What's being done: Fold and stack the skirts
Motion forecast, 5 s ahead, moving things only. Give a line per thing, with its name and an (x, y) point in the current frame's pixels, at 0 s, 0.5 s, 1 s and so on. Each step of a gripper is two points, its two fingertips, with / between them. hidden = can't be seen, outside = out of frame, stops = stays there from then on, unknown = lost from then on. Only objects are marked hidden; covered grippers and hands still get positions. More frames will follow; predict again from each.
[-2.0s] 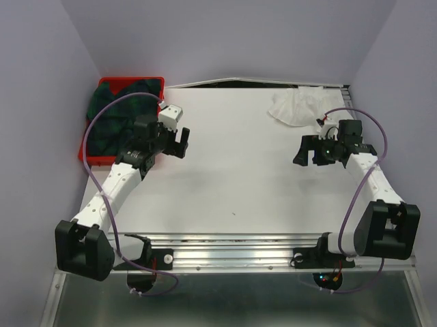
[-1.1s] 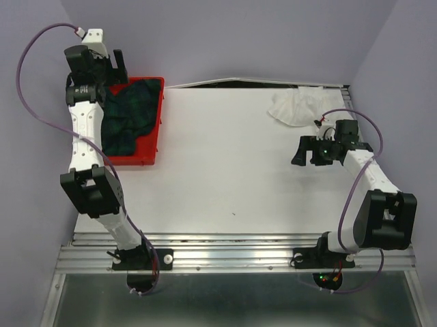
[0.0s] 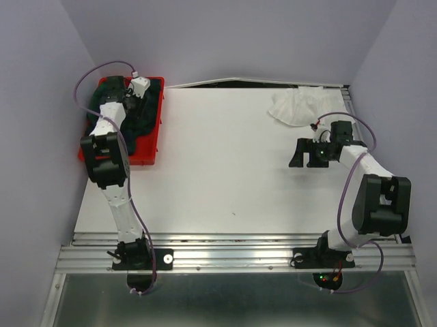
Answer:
dark green plaid skirt: (122, 117) (122, 117) (123, 116) (128, 104) (168, 81) (210, 150) (210, 158) (210, 158) (208, 155) (216, 152) (232, 162)
robot's left gripper: (132, 111)/(142, 115) (137, 119)/(149, 126) (144, 120)/(144, 120) (114, 53)/(114, 53) (146, 7)/(146, 7) (200, 100)/(200, 100) (202, 111)/(202, 111) (202, 112)/(202, 112) (197, 109)/(197, 109) (183, 105)/(183, 105) (181, 152)/(181, 152)
robot's right gripper: (290, 165)/(307, 165) (290, 163)/(306, 163) (290, 160)/(307, 161) (290, 156)/(307, 157) (291, 150)/(308, 149) (283, 159)/(296, 152) (254, 171)/(262, 157) (241, 173)/(249, 157) (248, 156)/(248, 156) (285, 117)/(285, 117) (309, 132)/(309, 132)

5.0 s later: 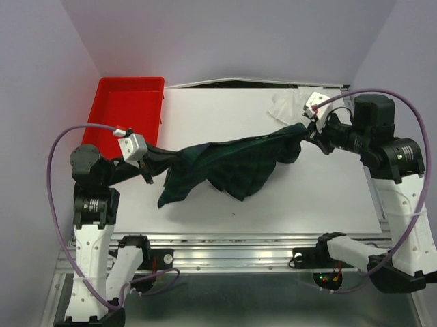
dark green plaid skirt: (232, 162) (237, 181) (235, 168) stops
robot's left gripper: (181, 153)/(181, 153) (185, 133)/(185, 133) (169, 99)/(185, 103) (183, 146)/(193, 150) (192, 159)/(199, 161) (214, 139)/(224, 145) (207, 143)/(218, 148) (199, 148)/(210, 152) (201, 150)/(211, 153) (201, 153)/(211, 156) (198, 154)/(208, 158)
robot's right gripper: (309, 132)/(309, 132) (291, 133)/(292, 132) (281, 130)/(296, 117) (287, 158)/(296, 154) (281, 160)/(295, 157) (289, 163)/(299, 162) (290, 180)/(293, 179) (288, 171)/(302, 169) (297, 187)/(298, 187) (289, 169)/(289, 169) (281, 179)/(287, 181)

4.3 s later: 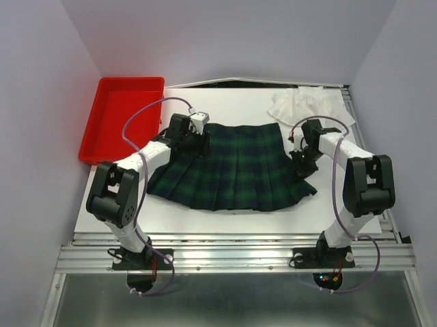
dark green plaid skirt: (232, 169) (233, 169) (233, 170) (234, 170) (232, 167) (229, 163) (230, 163) (235, 154) (238, 148) stops
robot's left gripper: (201, 151)/(211, 154) (200, 155)/(210, 158) (193, 148)/(204, 152) (195, 159)/(203, 162) (213, 133)/(218, 136) (210, 125)/(220, 131) (212, 173)/(218, 177) (214, 144)/(220, 148) (192, 144)/(202, 159) (214, 199)/(215, 218) (218, 197)/(220, 215)
robot's right gripper: (296, 182)/(296, 182) (278, 177)/(278, 177) (286, 157)/(303, 159) (279, 154)/(287, 154) (283, 179)/(285, 179) (275, 161)/(282, 157) (277, 165)/(281, 162) (281, 185)/(285, 180) (278, 184)/(287, 169) (281, 204)/(286, 187) (279, 193)/(281, 186)

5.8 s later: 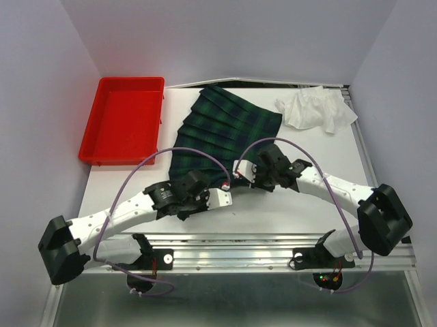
dark green plaid skirt: (221, 144) (217, 161) (215, 172) (214, 172) (216, 167) (217, 164) (224, 162) (229, 161) stops
robot's left gripper: (200, 205)/(200, 205) (193, 184)/(193, 184) (189, 179)/(189, 179) (186, 152)/(186, 152) (191, 130)/(191, 130) (195, 122)/(195, 122) (184, 112)/(195, 126) (181, 119)/(192, 133) (192, 183)/(193, 184) (190, 132)/(194, 136) (187, 114)/(203, 126)
robot's right gripper: (257, 184)/(257, 184) (265, 183)/(265, 183) (274, 186)/(274, 186) (266, 162)/(266, 162) (266, 149)/(266, 149) (264, 145)/(264, 145) (270, 151)/(271, 150) (275, 154)/(277, 150) (273, 165)/(274, 164) (258, 190)/(263, 190) (252, 152)/(264, 151)

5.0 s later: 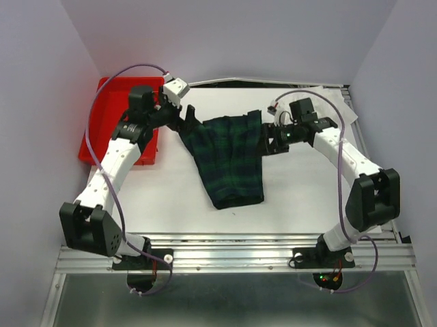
dark green plaid skirt: (229, 158) (229, 158) (228, 162) (229, 170) (229, 170) (224, 160) (225, 159) (225, 159) (225, 158) (224, 157) (221, 153)
robot's left gripper: (184, 111)/(201, 124) (211, 145)/(216, 145) (205, 145)/(210, 144) (189, 129)/(201, 144) (207, 189)/(207, 204) (210, 193)/(207, 210) (197, 163)/(208, 187) (190, 161)/(204, 176) (194, 165)/(205, 180) (194, 164)/(203, 185) (200, 176)/(203, 198)
robot's right gripper: (252, 156)/(264, 155) (237, 138)/(244, 138) (242, 155)/(248, 155) (243, 156)/(250, 155) (233, 189)/(239, 185) (234, 177)/(240, 173) (260, 185)/(262, 167) (262, 214)/(257, 193) (254, 205)/(250, 186) (249, 201)/(247, 195) (238, 185)/(238, 185)

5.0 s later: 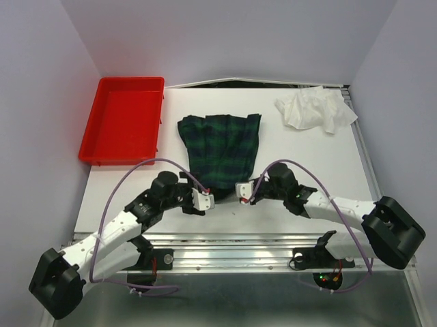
dark green plaid skirt: (221, 153) (221, 151) (220, 149) (220, 148) (220, 150) (222, 158) (227, 172) (224, 183) (228, 186) stops
robot's left gripper: (200, 176)/(203, 198) (208, 177)/(211, 200) (215, 185)/(215, 205) (214, 177)/(217, 193) (214, 182)/(214, 182) (216, 195)/(216, 195) (220, 204)/(220, 204) (223, 191)/(223, 191) (219, 181)/(219, 181) (218, 188)/(218, 188) (218, 188)/(218, 188)
robot's right gripper: (238, 185)/(238, 185) (238, 183)/(238, 183) (237, 177)/(237, 177) (237, 176)/(237, 176) (237, 176)/(238, 175) (254, 135)/(268, 116) (230, 159)/(234, 156) (222, 183)/(225, 180) (223, 189)/(227, 184) (221, 153)/(229, 143) (235, 166)/(237, 163)

